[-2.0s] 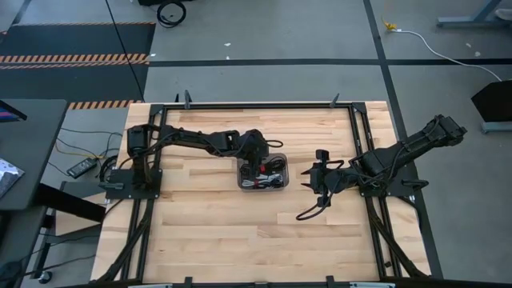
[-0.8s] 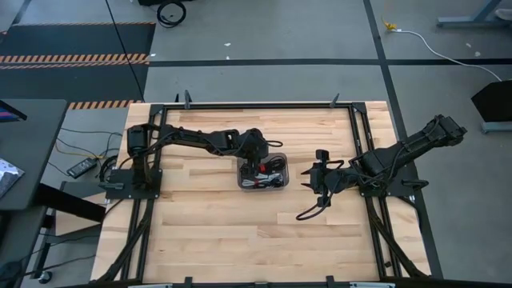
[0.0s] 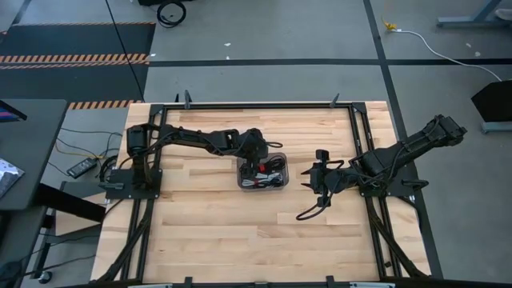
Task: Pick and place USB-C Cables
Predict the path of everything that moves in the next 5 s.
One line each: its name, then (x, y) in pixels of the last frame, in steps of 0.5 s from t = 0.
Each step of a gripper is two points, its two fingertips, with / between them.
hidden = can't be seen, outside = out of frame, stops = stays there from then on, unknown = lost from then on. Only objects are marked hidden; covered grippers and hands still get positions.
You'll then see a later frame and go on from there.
robot's left gripper: (264, 155)/(263, 157) (264, 155)/(264, 157) (264, 157)/(264, 159) (264, 155)/(264, 158) (265, 154)/(264, 159) (265, 151)/(265, 162) (272, 148)/(272, 159) (270, 152)/(272, 161) (276, 147)/(278, 155) (255, 144)/(256, 150) (246, 150)/(246, 150)
robot's right gripper: (302, 184)/(302, 175) (302, 184)/(302, 175) (302, 184)/(302, 175) (302, 184)/(302, 175) (302, 184)/(302, 175) (302, 184)/(302, 175) (302, 184)/(302, 175) (304, 185)/(304, 176) (305, 186)/(305, 177) (304, 181)/(304, 177) (303, 171)/(303, 171)

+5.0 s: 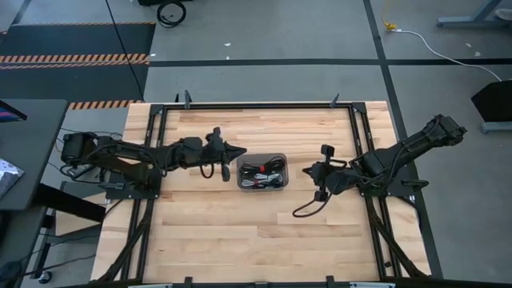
robot's left gripper: (246, 150)/(246, 150) (226, 152)/(226, 152) (212, 157)/(212, 157) (211, 161)/(211, 161) (211, 163)/(211, 163) (211, 163)/(211, 163) (210, 164)/(210, 164) (208, 164)/(208, 164) (204, 165)/(204, 165) stops
robot's right gripper: (303, 171)/(303, 171) (318, 163)/(318, 163) (329, 157)/(329, 157) (332, 163)/(332, 163) (327, 180)/(327, 179) (323, 175)/(323, 175) stops

